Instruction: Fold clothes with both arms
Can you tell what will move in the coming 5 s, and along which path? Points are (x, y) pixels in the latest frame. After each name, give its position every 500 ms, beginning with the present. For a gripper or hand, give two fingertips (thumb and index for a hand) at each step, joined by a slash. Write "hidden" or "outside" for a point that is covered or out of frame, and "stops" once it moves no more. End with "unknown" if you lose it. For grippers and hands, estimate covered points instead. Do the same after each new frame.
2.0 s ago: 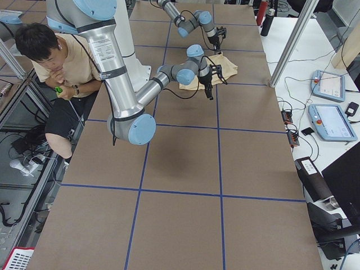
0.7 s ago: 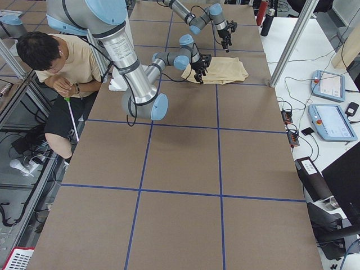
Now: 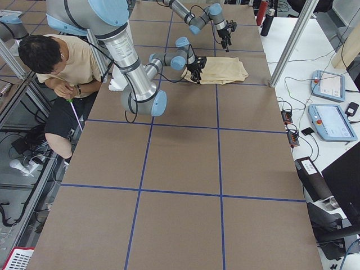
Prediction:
pale yellow shirt: (216, 70) (216, 70) (216, 70) (214, 72) (209, 76) (204, 80) stops
hand on the left: (70, 88)/(73, 92) (70, 88)/(73, 92) (70, 88)/(74, 92) (71, 88)/(74, 92) (69, 88)/(71, 92) (68, 89)/(70, 94) (73, 99)/(73, 104) (77, 108)/(76, 114) stops
hand on the right: (68, 94)/(64, 97) (68, 94)/(64, 98) (68, 94)/(64, 98) (69, 94)/(65, 98) (67, 94)/(64, 98) (66, 93)/(62, 97) (63, 91)/(60, 96) stops
robot's right gripper: (200, 80)/(199, 84) (200, 82)/(199, 82) (200, 80)/(200, 80) (195, 85)/(195, 85) (186, 89)/(186, 89) (191, 82)/(190, 85) (195, 78)/(195, 86) (184, 79)/(185, 85) (175, 83)/(175, 85) (174, 86)/(175, 88) (175, 88)/(175, 89)

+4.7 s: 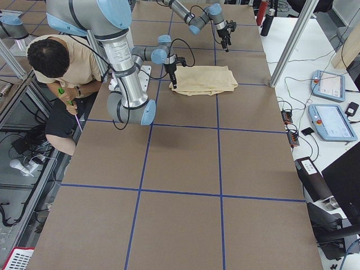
green-handled reacher stick: (71, 109) (71, 109) (71, 110) (71, 110) (71, 113) stops
hand on the left: (76, 107)/(76, 113) (76, 108)/(76, 114) (75, 109)/(76, 115) (75, 110)/(76, 117) (76, 113)/(75, 120) stops
hand on the right: (62, 91)/(59, 96) (62, 91)/(59, 97) (63, 91)/(60, 97) (63, 92)/(60, 98) (64, 95)/(61, 101) (65, 98)/(63, 104) (63, 95)/(60, 101) (64, 97)/(61, 103) (64, 95)/(60, 101) (64, 94)/(61, 100) (65, 97)/(62, 102)
robot's left gripper: (230, 46)/(227, 52) (230, 46)/(227, 52) (230, 46)/(227, 52) (230, 46)/(227, 52) (229, 46)/(227, 52) (229, 46)/(227, 52) (229, 46)/(227, 52) (229, 46)/(227, 52) (229, 46)/(227, 52) (228, 47)/(226, 52) (208, 51)/(207, 54)
robot's right gripper: (175, 87)/(175, 89) (175, 88)/(175, 88) (173, 95)/(173, 95) (171, 93)/(171, 97) (186, 84)/(188, 91) (195, 85)/(198, 91) (196, 89)/(198, 93) (197, 91)/(197, 91) (197, 96)/(197, 96) (198, 94)/(200, 99) (199, 87)/(201, 98)

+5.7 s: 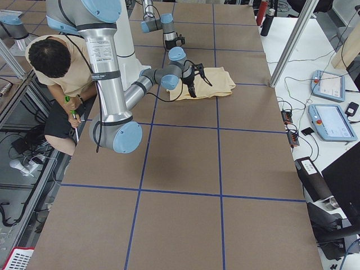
hand on the left: (79, 119)/(76, 127) (80, 123)/(78, 130) (80, 126)/(78, 133) (79, 127)/(76, 135) (75, 126)/(73, 133) (69, 116)/(68, 122) (60, 94)/(61, 98) (58, 89)/(60, 93) (59, 90)/(60, 94) (63, 94)/(62, 100) (67, 98)/(65, 105)
robot's left gripper: (173, 65)/(173, 68) (169, 70)/(169, 72) (169, 71)/(169, 73) (169, 71)/(169, 73) stops
robot's right gripper: (193, 86)/(195, 97) (193, 86)/(195, 97) (193, 86)/(195, 97) (193, 86)/(195, 98) (193, 87)/(195, 98) (193, 86)/(195, 98) (193, 86)/(195, 98) (193, 86)/(194, 97) (184, 82)/(181, 92) (175, 79)/(170, 87) (175, 82)/(171, 89)

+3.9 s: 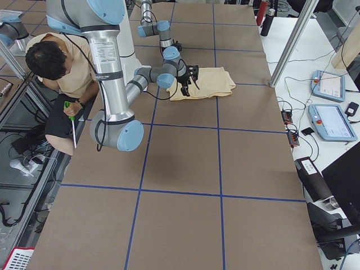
hand on the left: (58, 89)/(60, 93) (62, 93)/(62, 99) (67, 97)/(64, 105) (71, 101)/(66, 110) (70, 101)/(67, 110) (69, 101)/(67, 110) (69, 102)/(67, 110) (69, 102)/(68, 110) (68, 101)/(68, 109) stops
robot's left gripper: (171, 73)/(171, 73) (171, 72)/(172, 72) (171, 72)/(171, 72) (171, 72)/(171, 72) (171, 72)/(171, 72) (172, 72)/(172, 72) (171, 72)/(171, 72) (172, 72)/(172, 72) (171, 72)/(172, 72) (171, 72)/(171, 72) (170, 65)/(170, 66)
robot's right gripper: (186, 83)/(183, 94) (175, 79)/(170, 87) (175, 81)/(171, 89) (176, 83)/(172, 90) (176, 86)/(172, 92) (175, 87)/(171, 93) (174, 86)/(170, 93) (174, 87)/(170, 93) (174, 88)/(172, 91) (174, 87)/(173, 88) (170, 80)/(169, 81)

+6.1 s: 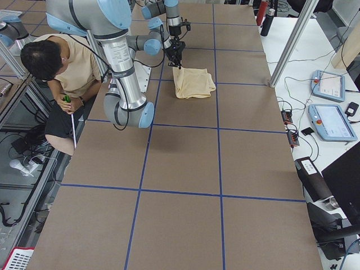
pale yellow shirt: (193, 82) (197, 82) (198, 82) (200, 82) stops
hand on the right: (67, 102)/(66, 109) (66, 96)/(63, 105) (67, 96)/(64, 104) (68, 97)/(65, 104) (69, 97)/(65, 104) (68, 96)/(64, 103) (67, 95)/(63, 102) (66, 95)/(62, 102) (66, 97)/(63, 105) stops
robot's left gripper: (178, 55)/(178, 55) (198, 59)/(198, 59) (208, 63)/(208, 63) (210, 63)/(210, 64) (212, 53)/(210, 59) (213, 49)/(210, 55) (213, 48)/(211, 54) (213, 48)/(210, 54) (209, 44)/(206, 49) (202, 24)/(198, 30) outside/(203, 5)
robot's right gripper: (181, 68)/(180, 69) (200, 73)/(200, 73) (210, 77)/(210, 78) (212, 79)/(212, 80) (213, 71)/(211, 78) (205, 77)/(203, 85) (212, 83)/(211, 91) (227, 84)/(228, 92) (227, 79)/(227, 88) (220, 88)/(222, 98) (214, 124)/(220, 137)

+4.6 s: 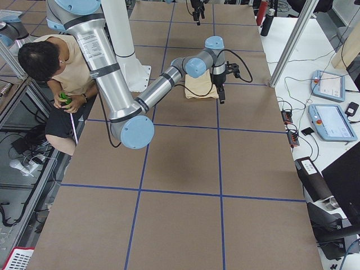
green-handled reacher stick: (71, 116) (72, 113) (72, 111) (73, 109) (73, 107) (73, 107) (66, 118) (69, 116) (72, 113) stops
hand on the left: (64, 101)/(62, 107) (66, 95)/(65, 102) (67, 90)/(68, 96) (69, 87)/(71, 93) (72, 85)/(73, 90) (74, 83)/(75, 88) (73, 84)/(73, 88) (71, 86)/(72, 91) (70, 89)/(71, 94) stops
hand on the right: (66, 98)/(63, 107) (67, 99)/(64, 106) (68, 99)/(65, 105) (68, 99)/(65, 104) (68, 98)/(65, 104) (68, 98)/(65, 104) (70, 107)/(69, 113) (71, 107)/(70, 113) (72, 107)/(71, 114) (72, 106)/(71, 112) (72, 104)/(70, 110)
robot's left gripper: (203, 20)/(199, 26) outside outside outside outside outside outside outside outside outside outside
robot's right gripper: (219, 93)/(222, 103) (211, 132)/(218, 146) (180, 166)/(182, 185) (171, 174)/(171, 194) (172, 174)/(173, 194) (172, 174)/(172, 194) (169, 175)/(169, 195) (169, 174)/(169, 194) (170, 174)/(170, 194) (169, 172)/(170, 192) (171, 168)/(172, 188)

